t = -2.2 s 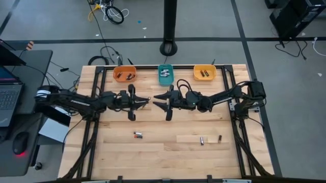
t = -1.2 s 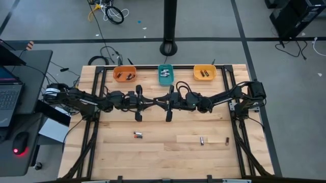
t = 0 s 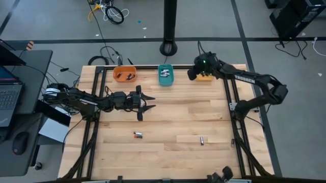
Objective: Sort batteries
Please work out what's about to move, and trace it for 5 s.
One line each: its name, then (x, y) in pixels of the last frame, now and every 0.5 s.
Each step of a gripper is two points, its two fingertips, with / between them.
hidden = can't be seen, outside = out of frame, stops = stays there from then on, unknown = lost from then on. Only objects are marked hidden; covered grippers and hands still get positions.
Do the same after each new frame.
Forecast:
robot's left gripper: (155, 99)/(156, 105) (155, 99)/(156, 105) (155, 99)/(156, 105) (156, 100)/(156, 106) (153, 110)/(153, 110) (149, 117)/(149, 117) stops
robot's right gripper: (191, 67)/(192, 66) (200, 72)/(201, 71) (201, 73)/(204, 72) (202, 72)/(205, 71) (193, 78)/(193, 78) (190, 105)/(190, 105) (212, 131)/(212, 130) (228, 146)/(231, 137) (232, 148)/(233, 135) (235, 149)/(235, 136) (236, 148)/(235, 137)

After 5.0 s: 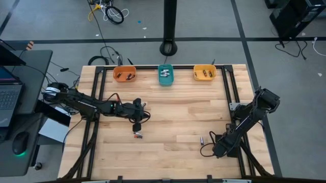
robot's left gripper: (150, 117)/(150, 117) (150, 117)/(150, 117) (150, 117)/(150, 117) (152, 116)/(152, 117) (160, 109)/(160, 109) (163, 103)/(163, 107) (165, 98)/(165, 103) (169, 99)/(169, 104) (169, 101)/(169, 102) (167, 99)/(167, 101) (152, 87)/(152, 88)
robot's right gripper: (236, 148)/(235, 137) (236, 146)/(235, 138) (231, 146)/(231, 138) (220, 138)/(219, 130) (184, 110)/(185, 102) (167, 104)/(168, 96) (167, 104)/(168, 96) (166, 104)/(167, 97) (166, 104)/(167, 97) (169, 99)/(170, 93) (171, 100)/(171, 99)

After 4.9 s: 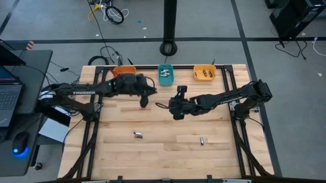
robot's left gripper: (157, 90)/(157, 92) (132, 77)/(133, 78) (126, 79)/(127, 80) (127, 73)/(130, 75) (133, 73)/(134, 74) (137, 110)/(137, 110) (135, 131)/(134, 133) (136, 130)/(135, 135) (137, 130)/(136, 134) (141, 126)/(141, 127) (155, 93)/(156, 94)
robot's right gripper: (172, 98)/(172, 98) (173, 102)/(173, 102) (173, 102)/(173, 102) (173, 102)/(173, 102) (173, 102)/(173, 102) (174, 106)/(174, 106) (174, 106)/(174, 106) (174, 106)/(174, 106) (174, 106)/(174, 106) (174, 106)/(174, 106) (176, 108)/(176, 107)

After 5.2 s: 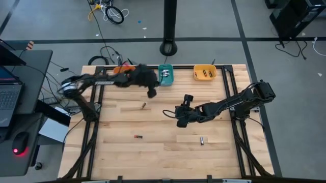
robot's left gripper: (160, 84)/(160, 85) (165, 77)/(165, 78) (163, 77)/(163, 78) (163, 76)/(163, 78) (164, 73)/(165, 75) (158, 76)/(158, 77) (145, 98)/(145, 98) (142, 105)/(144, 109) (141, 104)/(144, 108) (144, 101)/(145, 102) (126, 77)/(127, 77)
robot's right gripper: (176, 107)/(176, 107) (176, 107)/(176, 107) (176, 107)/(176, 107) (176, 107)/(176, 107) (176, 107)/(176, 107) (171, 111)/(171, 111) (164, 114)/(164, 114) stops

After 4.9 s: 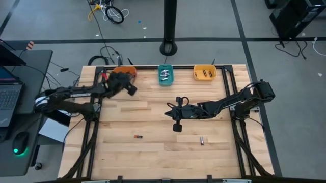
robot's left gripper: (130, 79)/(131, 80) (125, 77)/(126, 77) (124, 75)/(125, 76) (126, 73)/(129, 75) (138, 75)/(138, 75) (146, 89)/(146, 89) stops
robot's right gripper: (165, 114)/(165, 114) (165, 114)/(165, 114) (165, 114)/(165, 114) (165, 112)/(165, 112) (170, 111)/(170, 111) (170, 122)/(170, 122) (186, 136)/(186, 136) (198, 147)/(200, 145) (203, 145)/(207, 142) (200, 141)/(204, 138) (202, 140)/(203, 139)

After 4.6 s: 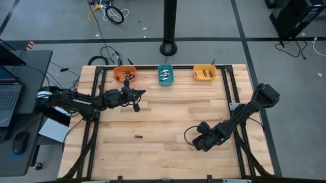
robot's left gripper: (146, 91)/(146, 91) (146, 91)/(146, 91) (146, 91)/(146, 91) (146, 90)/(146, 91) (146, 90)/(146, 90) (146, 91)/(146, 91) (146, 91)/(146, 91) (147, 92)/(147, 92) (148, 99)/(148, 99) (148, 115)/(148, 115) (140, 129)/(140, 133)
robot's right gripper: (200, 141)/(203, 139) (202, 140)/(203, 139) (186, 121)/(187, 120) (169, 83)/(170, 81) (164, 77)/(164, 75) (165, 78)/(165, 77) (165, 78)/(166, 76) (164, 77)/(164, 77) (159, 93)/(159, 93) (167, 101)/(168, 101) (169, 106)/(169, 106)

